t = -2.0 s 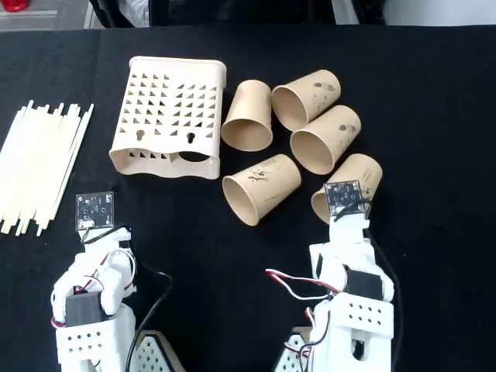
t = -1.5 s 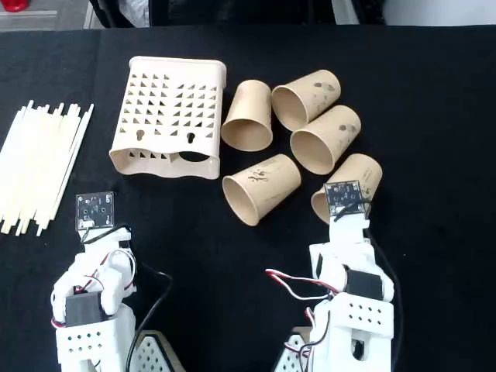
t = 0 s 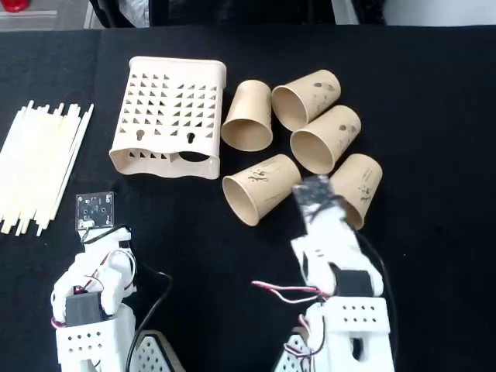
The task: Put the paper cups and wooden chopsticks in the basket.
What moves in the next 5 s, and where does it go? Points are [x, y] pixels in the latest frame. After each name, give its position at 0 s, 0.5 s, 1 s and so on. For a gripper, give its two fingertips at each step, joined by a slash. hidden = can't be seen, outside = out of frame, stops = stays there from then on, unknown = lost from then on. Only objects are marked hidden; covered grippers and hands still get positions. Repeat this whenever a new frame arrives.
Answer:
beige plastic basket: [169, 116] [169, 116] [169, 116] [169, 116] [157, 135] [146, 153] [130, 168] [135, 156] [140, 117] [152, 127] [157, 126]
brown paper cup: [261, 188] [261, 188] [261, 188] [265, 179] stops
right gripper: [316, 228]/[325, 225] [252, 195]/[248, 160] [209, 164]/[208, 131] [203, 151]/[213, 112] [198, 147]/[206, 123] [194, 143]/[198, 133] [182, 141]/[190, 134] [193, 130]/[201, 126] [205, 119]/[214, 116] [204, 124]/[221, 119] [208, 114]/[238, 104]

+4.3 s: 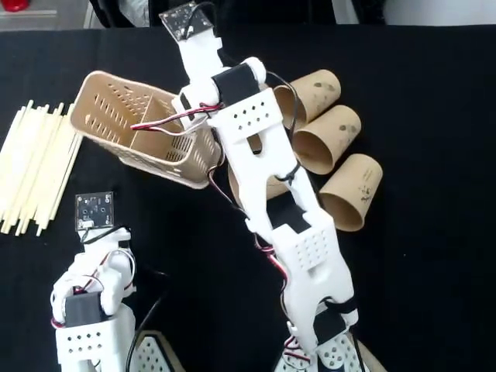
brown paper cup: [265, 179] [265, 179] [265, 179] [265, 179] [265, 179] [265, 179] [263, 180] [252, 188] [258, 176] [247, 144] [190, 101]
right gripper: [205, 124]/[215, 122] [203, 124]/[231, 115] [215, 100]/[250, 87] [277, 151]/[316, 120] [264, 200]/[301, 172] [256, 193]/[287, 163] [268, 189]/[296, 161] [273, 190]/[280, 186] [283, 172]/[290, 169] [274, 136]/[281, 133] [213, 90]/[221, 86]

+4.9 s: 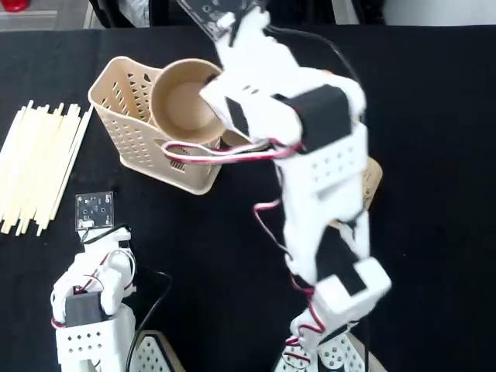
brown paper cup: [191, 102] [184, 98] [186, 98] [183, 110] stops
brown paper cup: [348, 192] [348, 192] [348, 192] [348, 192] [348, 192] [348, 192] [349, 193] [351, 194] [350, 199] [346, 211] [329, 212]
right gripper: [215, 90]/[222, 86] [208, 90]/[217, 86] [213, 92]/[237, 82] [231, 82]/[264, 70] [286, 114]/[321, 102] [331, 161]/[364, 141] [345, 197]/[378, 163] [353, 205]/[383, 174] [358, 206]/[374, 192] [361, 210]/[370, 208] [346, 207]/[355, 205]

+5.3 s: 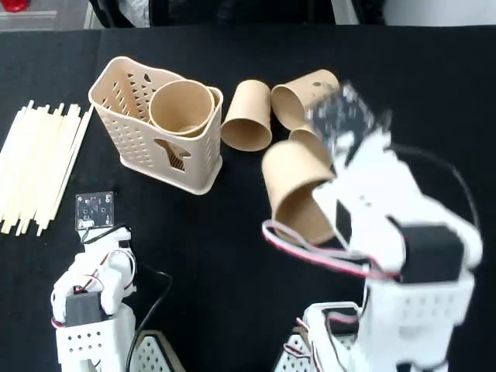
brown paper cup: [303, 193] [214, 133] [194, 106] [193, 108] [186, 107] [181, 108] stops
right gripper: [322, 188]/[332, 184] [236, 122]/[243, 117] [214, 99]/[222, 95] [213, 103]/[225, 95] [201, 94]/[200, 72] [226, 106]/[216, 71] [313, 155]/[321, 116] [328, 161]/[350, 132] [331, 154]/[353, 128] [336, 146]/[354, 123] [348, 138]/[359, 128]

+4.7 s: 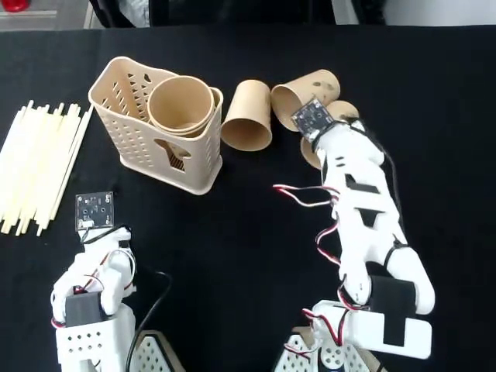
brown paper cup: [331, 137] [332, 142] [270, 125] [217, 111] [201, 105] [184, 98] [179, 100] stops
right gripper: [338, 143]/[354, 120] [354, 135]/[362, 133] [291, 112]/[299, 107] [237, 94]/[245, 86] [223, 89]/[231, 83] [208, 84]/[216, 79] [196, 95]/[212, 81] [220, 89]/[212, 57] [284, 101]/[297, 67] [299, 107]/[321, 79] [301, 108]/[326, 86]

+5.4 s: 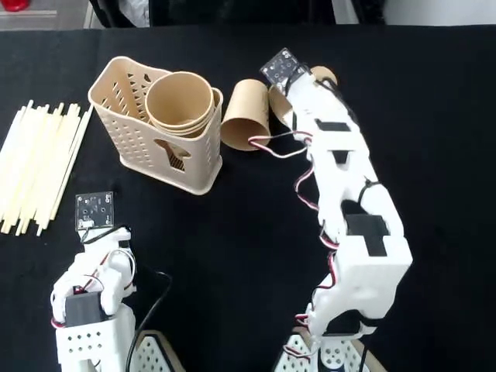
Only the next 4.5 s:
brown paper cup: [302, 96] [298, 100] [302, 106] [318, 124] [266, 107] [203, 105] [187, 106] [179, 95] [179, 97] [178, 99]
right gripper: [305, 99]/[329, 78] [312, 95]/[320, 90] [318, 103]/[325, 98] [337, 117]/[345, 111] [290, 90]/[298, 82] [222, 84]/[229, 77] [204, 87]/[212, 81] [196, 77]/[204, 71] [216, 86]/[217, 72] [235, 94]/[231, 73]

